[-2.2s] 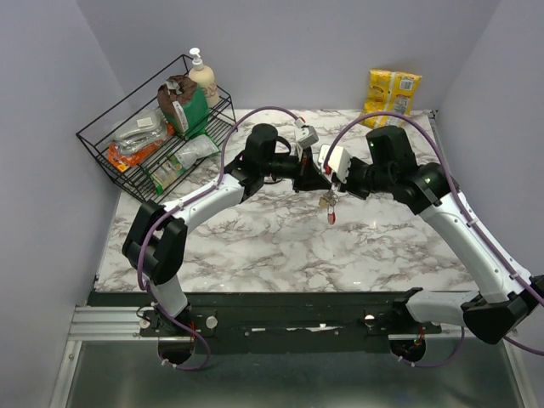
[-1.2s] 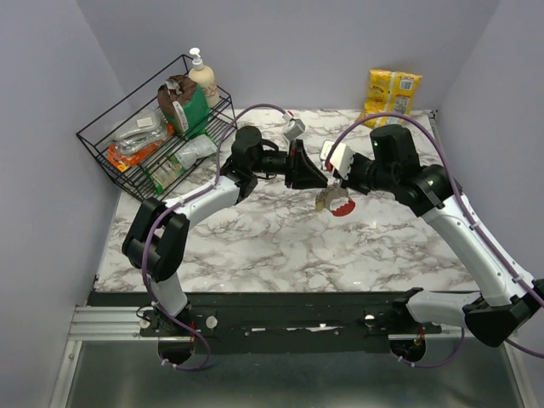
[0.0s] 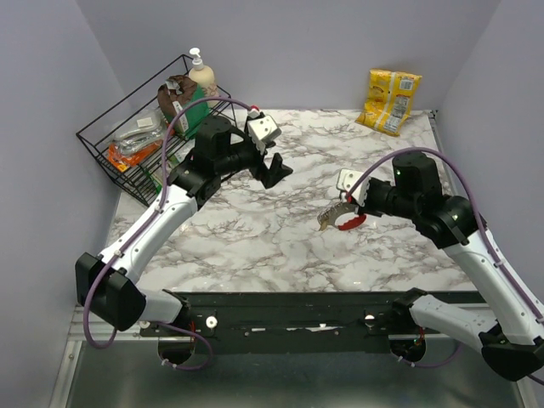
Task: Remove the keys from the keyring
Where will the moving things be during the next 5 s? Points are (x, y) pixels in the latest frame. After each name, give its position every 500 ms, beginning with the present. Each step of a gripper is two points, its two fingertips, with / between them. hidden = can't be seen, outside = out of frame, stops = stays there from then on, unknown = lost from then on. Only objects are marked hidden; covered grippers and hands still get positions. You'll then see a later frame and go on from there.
metal keyring holder with red handle and keys: (342, 217) (343, 224) (339, 226) (315, 225) (307, 224) (303, 224) (297, 225) (289, 227) (289, 225) (291, 226) (291, 230)
robot's left gripper: (277, 145)/(293, 170) (281, 164)/(292, 189) (286, 170)/(294, 194) (287, 179)/(296, 202) (293, 184)/(299, 207) (293, 184)/(300, 207) (293, 184)/(300, 207) (299, 194)/(301, 217) (299, 195)/(301, 218) (295, 194)/(298, 216) (293, 189)/(298, 211)
robot's right gripper: (348, 194)/(348, 194) (345, 203)/(345, 203) (336, 208)/(336, 208) (324, 211)/(324, 211) (322, 204)/(322, 204) (318, 202)/(318, 202) (308, 205)/(308, 205) (303, 206)/(303, 206) (303, 207)/(303, 207) (304, 205)/(304, 205) (302, 209)/(302, 209)

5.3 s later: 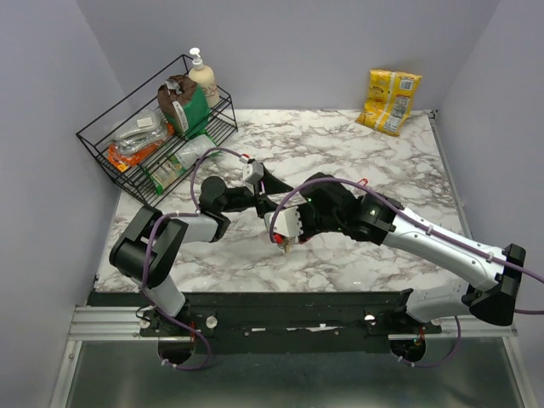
metal keyring holder with red handle and keys: (291, 233) (291, 229) (292, 229) (295, 227) (297, 226) (306, 232) (299, 226) (297, 225) (301, 227) (300, 230) (299, 232)
robot's left gripper: (294, 190)/(298, 212) (297, 195)/(299, 216) (299, 202)/(301, 221) (301, 207)/(301, 224) (298, 207)/(299, 224) (299, 203)/(299, 219) (303, 209)/(301, 222) (305, 212)/(303, 223) stops

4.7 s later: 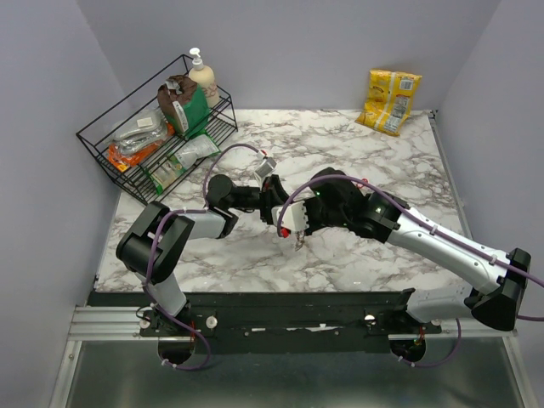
metal keyring holder with red handle and keys: (300, 231) (298, 233) (296, 235) (301, 229) (309, 215) (317, 202) (315, 209) (310, 220) (305, 231) (304, 238) (308, 234)
robot's left gripper: (304, 212)/(303, 219) (305, 218)/(305, 218) (305, 217)/(305, 217) (305, 215)/(305, 215) (305, 214)/(305, 214) (306, 215)/(305, 219) (302, 209)/(301, 215) (300, 205)/(299, 211) (298, 204)/(297, 210) (297, 199)/(298, 207) (295, 189)/(297, 198)
robot's right gripper: (307, 205)/(307, 205) (307, 206)/(307, 206) (309, 205)/(309, 205) (313, 203)/(313, 203) (312, 202)/(312, 202) (315, 193)/(315, 193) (314, 197)/(314, 197) (311, 203)/(311, 203) (311, 213)/(311, 213) stops

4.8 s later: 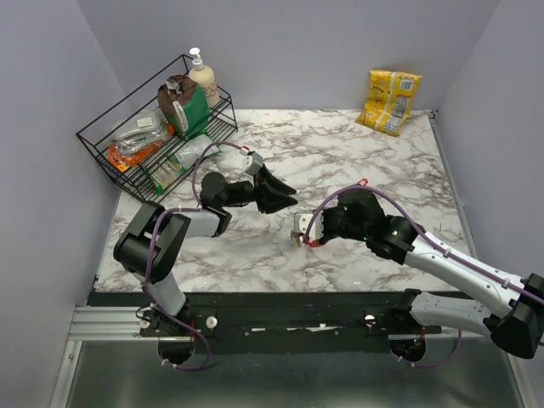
robot's left gripper: (296, 191)/(298, 200) (296, 192)/(299, 202) (303, 202)/(304, 211) (303, 204)/(305, 214) (305, 207)/(305, 217) (306, 213)/(306, 221) (309, 217)/(309, 224) (308, 218)/(307, 222) (306, 217)/(306, 222) (303, 213)/(303, 217) (301, 211)/(302, 213)
robot's right gripper: (310, 216)/(310, 216) (308, 218)/(308, 218) (309, 220)/(309, 220) (310, 211)/(310, 211) (309, 217)/(309, 217) (309, 216)/(309, 216) (308, 210)/(308, 210) (309, 209)/(309, 209) (309, 210)/(309, 210) (311, 207)/(311, 207) (318, 204)/(318, 204)

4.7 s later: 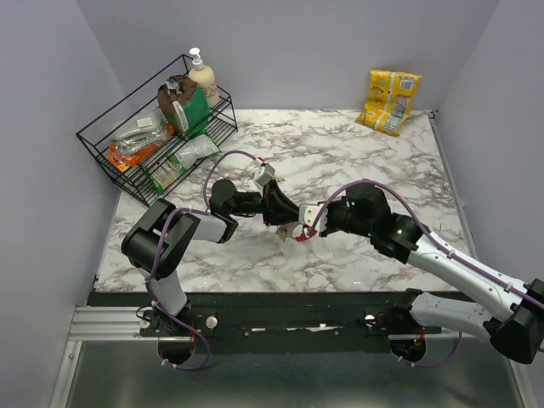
metal keyring holder with red handle and keys: (297, 229) (306, 232) (309, 237) (309, 242) (316, 246) (315, 250) (318, 251) (316, 253) (313, 251) (311, 250) (306, 256)
robot's left gripper: (303, 212)/(303, 216) (301, 210)/(302, 214) (301, 210)/(302, 214) (304, 217)/(303, 221) (304, 217)/(303, 221) (303, 218)/(303, 222) (308, 224)/(306, 229) (313, 231)/(309, 239) (313, 233)/(310, 240) (313, 236)/(311, 240) (312, 238)/(312, 238)
robot's right gripper: (313, 205)/(313, 205) (318, 206)/(318, 206) (314, 215)/(314, 215) (313, 225)/(313, 225) (319, 234)/(319, 234) (320, 237)/(320, 237) (318, 237)/(318, 237) (316, 233)/(316, 233) (314, 232)/(314, 232) (311, 227)/(311, 227) (313, 225)/(313, 225)

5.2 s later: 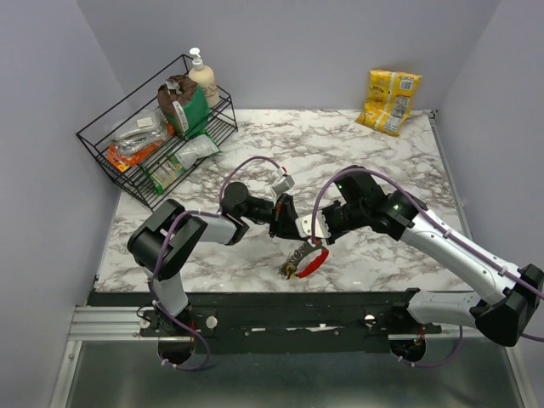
metal keyring holder with red handle and keys: (304, 260) (299, 256) (300, 252) (301, 248) (301, 249) (300, 246) (298, 243) (293, 239) (293, 236) (293, 232) (292, 229)
robot's left gripper: (312, 238)/(312, 238) (306, 230)/(306, 230) (306, 225)/(306, 225) (307, 220)/(307, 220) (306, 219)/(306, 219) (307, 218)/(307, 218) (305, 213)/(305, 213) (304, 212)/(304, 212) (304, 210)/(304, 210) (304, 206)/(304, 206) (303, 204)/(303, 204)
robot's right gripper: (313, 225)/(313, 225) (313, 223)/(313, 223) (310, 219)/(310, 219) (311, 215)/(311, 215) (311, 216)/(311, 216) (312, 214)/(312, 214) (311, 212)/(311, 212) (312, 211)/(312, 211) (313, 204)/(313, 204) (314, 198)/(314, 198) (314, 198)/(314, 198)

